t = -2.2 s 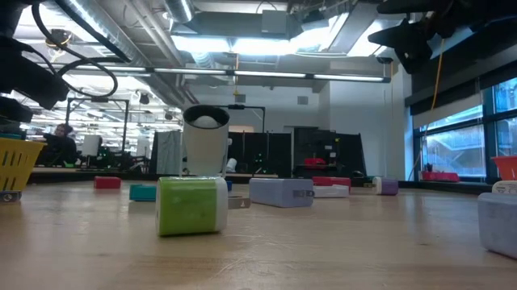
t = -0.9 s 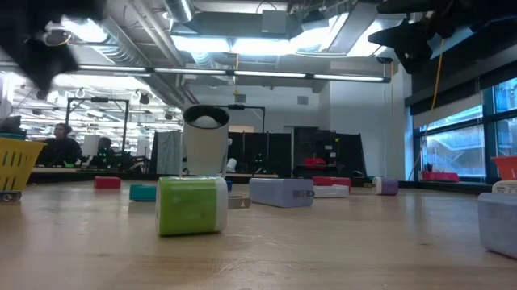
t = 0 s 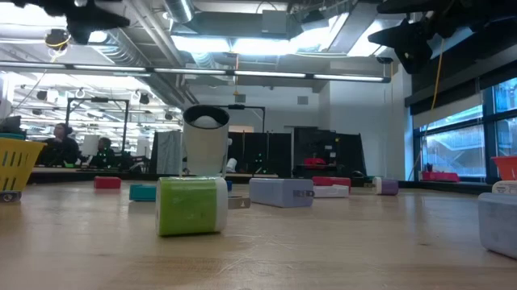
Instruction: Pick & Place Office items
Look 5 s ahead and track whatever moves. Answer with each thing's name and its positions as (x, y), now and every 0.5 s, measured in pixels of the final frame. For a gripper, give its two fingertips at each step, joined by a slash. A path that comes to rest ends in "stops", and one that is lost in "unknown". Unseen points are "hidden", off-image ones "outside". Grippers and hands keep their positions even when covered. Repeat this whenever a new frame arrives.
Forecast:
robot's left gripper: (131, 24)/(124, 2) (127, 48)/(129, 31) (122, 77)/(130, 62) (101, 93)/(109, 83) (104, 122)/(99, 120) (108, 136)/(87, 137) (121, 151)/(91, 154) (124, 166)/(91, 169) (123, 178)/(90, 180) (112, 185)/(81, 187) (105, 185)/(85, 187)

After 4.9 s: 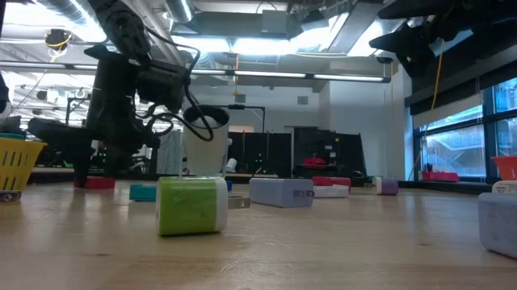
red charger: (95, 183) (122, 175) (191, 105) (179, 42) (155, 23) (119, 4) (67, 8) (26, 19) hidden hidden hidden
robot's left gripper: (105, 185)/(86, 187) (131, 177)/(117, 179) (195, 108)/(193, 106) (185, 43)/(185, 34) (161, 19)/(156, 7) (133, 3)/outside (85, 14)/outside (12, 41)/outside outside outside outside
robot's right gripper: (378, 17)/(370, 44) (378, 17)/(370, 44) (379, 16)/(370, 44) (380, 10)/(369, 38) (377, 0)/(367, 29) (375, 2)/(366, 31) (375, 2)/(366, 32) (375, 3)/(366, 31) stops

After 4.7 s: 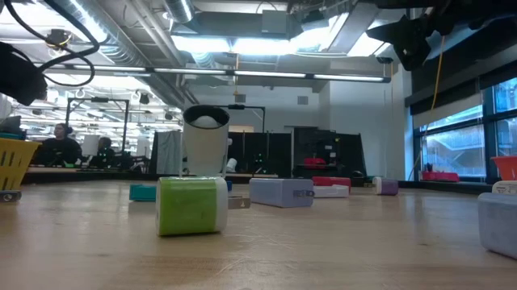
robot's left gripper: outside outside outside (167, 60)/(162, 54) (171, 24)/(170, 11) (170, 58)/(174, 47) (172, 54)/(174, 44) (174, 52)/(173, 38) (174, 54)/(173, 39) (174, 58)/(173, 44) (176, 61)/(174, 47)
robot's right gripper: (376, 6)/(367, 34) (377, 7)/(367, 35) (376, 8)/(367, 35) (372, 16)/(368, 38) (385, 28)/(385, 44) (378, 93)/(386, 101) (385, 122)/(386, 129) (388, 168)/(388, 166) (382, 170)/(381, 170) (379, 173)/(379, 174) (386, 197)/(384, 195)

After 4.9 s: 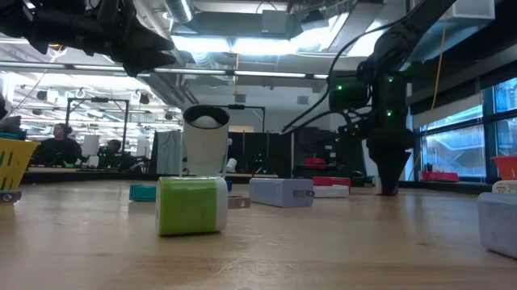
purple and white charger: (386, 186) (385, 186) (384, 186) (379, 161) (366, 97) (406, 22) (414, 59) (435, 56) (452, 37) hidden hidden
robot's left gripper: (176, 61)/(174, 47) (175, 64)/(173, 51) (175, 64)/(173, 51) (175, 64)/(173, 51) (174, 49)/(169, 33) (172, 43)/(166, 27) stops
robot's right gripper: (385, 196)/(384, 194) (385, 197)/(383, 195) (384, 197)/(384, 196) (383, 191)/(382, 191) (358, 107)/(360, 111) (396, 21)/(397, 31) (399, 62)/(399, 72) (429, 56)/(423, 69) (462, 23)/(448, 43) (506, 25)/(490, 51) outside

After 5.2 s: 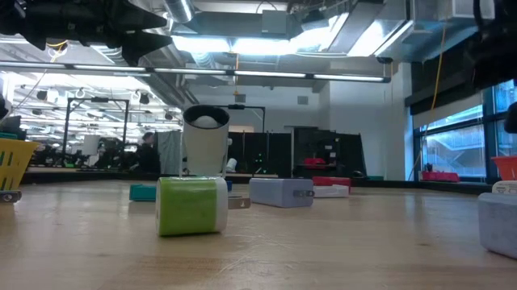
orange basket: (511, 176) (508, 177) (505, 178) (502, 179) (498, 180) stops
robot's right gripper: outside outside outside outside outside outside/(509, 179) (478, 117)/(468, 130) (375, 54)/(361, 64) (437, 64)/(407, 88) (497, 85)/(437, 113) outside/(479, 152)

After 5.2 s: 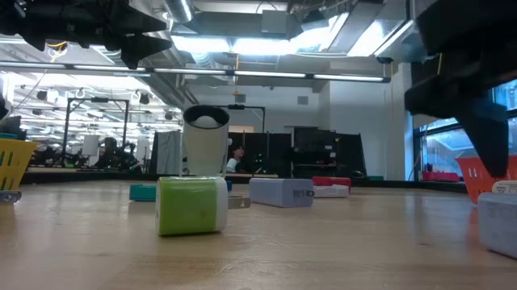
green and white charger: (511, 199) (511, 199) (509, 199) (507, 199) (481, 184) (448, 166) (458, 145) (477, 123) (497, 101) (512, 133) (514, 142)
robot's left gripper: (172, 44)/(166, 27) (171, 45)/(166, 28) (171, 45)/(166, 28) (171, 45)/(166, 28) (171, 45)/(166, 28) (172, 44)/(166, 26) (167, 21)/outside (165, 12)/outside stops
robot's right gripper: outside/(498, 176) outside/(481, 203) outside/(491, 204) outside/(501, 205) outside/(493, 204) (467, 174)/(436, 174) (388, 80)/(375, 87) (443, 61)/(432, 75) (508, 81)/(493, 93) outside outside

